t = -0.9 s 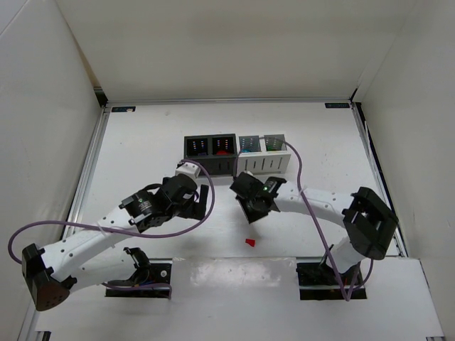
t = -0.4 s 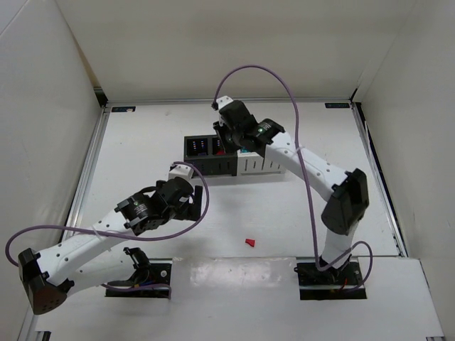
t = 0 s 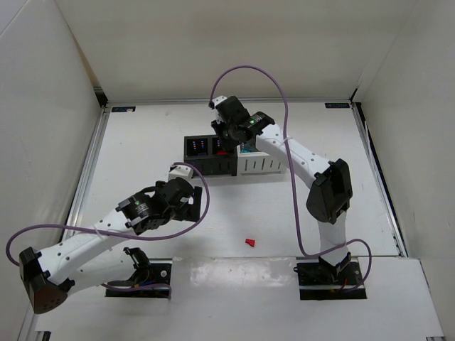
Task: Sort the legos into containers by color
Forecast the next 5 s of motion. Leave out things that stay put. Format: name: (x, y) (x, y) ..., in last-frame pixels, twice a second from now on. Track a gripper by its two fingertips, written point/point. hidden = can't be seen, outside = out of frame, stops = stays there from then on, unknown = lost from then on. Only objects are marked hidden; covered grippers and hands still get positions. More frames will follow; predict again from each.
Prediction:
small red lego: (250, 242) (250, 242) (250, 242) (250, 242) hidden hidden hidden hidden hidden hidden (229, 151)
robot's left gripper: (173, 205)/(198, 210) (177, 207)/(201, 213) (225, 227)/(235, 247) (243, 232)/(246, 251) (250, 236)/(252, 247) (251, 235)/(252, 240) (238, 166)/(241, 170) (227, 145)/(230, 148) (220, 139)/(232, 149) (183, 143)/(207, 148) (144, 173)/(170, 166)
robot's right gripper: (222, 146)/(226, 144) (220, 146)/(230, 141) (278, 150)/(291, 149) (280, 166)/(294, 164) (284, 167)/(298, 167) (289, 168)/(302, 169) (303, 164)/(316, 166) (304, 165)/(317, 167) (302, 166)/(315, 168) (299, 165)/(324, 169) (307, 169)/(331, 176)

